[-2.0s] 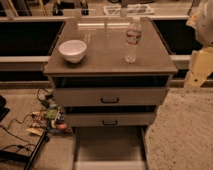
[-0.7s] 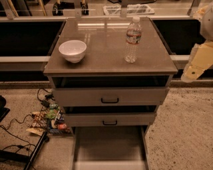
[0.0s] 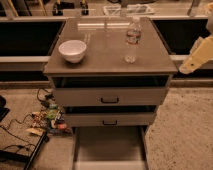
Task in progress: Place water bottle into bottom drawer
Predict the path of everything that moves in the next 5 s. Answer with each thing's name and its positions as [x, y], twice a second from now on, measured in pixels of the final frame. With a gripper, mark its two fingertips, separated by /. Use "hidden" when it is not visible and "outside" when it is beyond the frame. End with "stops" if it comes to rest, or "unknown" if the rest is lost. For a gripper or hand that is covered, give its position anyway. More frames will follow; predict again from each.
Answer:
robot gripper with yellow fingers: [183, 71]/[204, 9] [170, 58]/[196, 8] [158, 49]/[185, 8] [150, 44]/[175, 11] [145, 43]/[168, 14] [141, 43]/[162, 18] [137, 43]/[155, 19] [130, 41]/[146, 18] [125, 36]/[136, 20] [122, 32]/[129, 23] [121, 32]/[128, 23]

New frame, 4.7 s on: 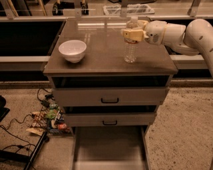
clear plastic water bottle: [132, 40] [131, 40] [131, 36] [135, 33] [143, 43] [148, 59] [145, 78] [142, 96] [138, 105] [134, 111] [130, 117]
robot gripper with yellow fingers: [122, 32]/[128, 24] [121, 32]/[127, 23] [122, 28]/[129, 19] [126, 23]/[134, 15] [133, 32]/[142, 22] [136, 48]/[146, 38] [134, 69]/[143, 59] [131, 89]/[139, 78] [128, 99]/[135, 89] [125, 105]/[132, 96] [121, 112]/[128, 103]

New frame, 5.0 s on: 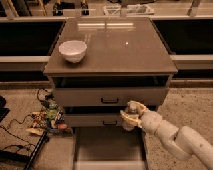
clear plastic water bottle: [130, 117] [123, 128] [116, 139] [110, 145] [106, 150] [105, 150] [104, 150] [102, 149] [102, 147] stops
robot gripper with yellow fingers: [121, 112]/[128, 103] [114, 124]/[121, 115] [107, 135]/[113, 127] [102, 142]/[107, 133] [98, 148]/[103, 139] [97, 148]/[102, 139] [96, 148]/[101, 139] [94, 148]/[98, 140] stops

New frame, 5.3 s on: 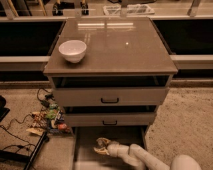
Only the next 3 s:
clear plastic water bottle: [102, 146] [97, 142] [93, 138] [94, 140] [95, 142] stops
robot gripper with yellow fingers: [94, 148]/[97, 140] [94, 154]/[101, 136] [95, 159]/[104, 132] [103, 162]/[112, 134] [111, 165]/[119, 136] [121, 168]/[130, 137] [135, 169]/[145, 137]

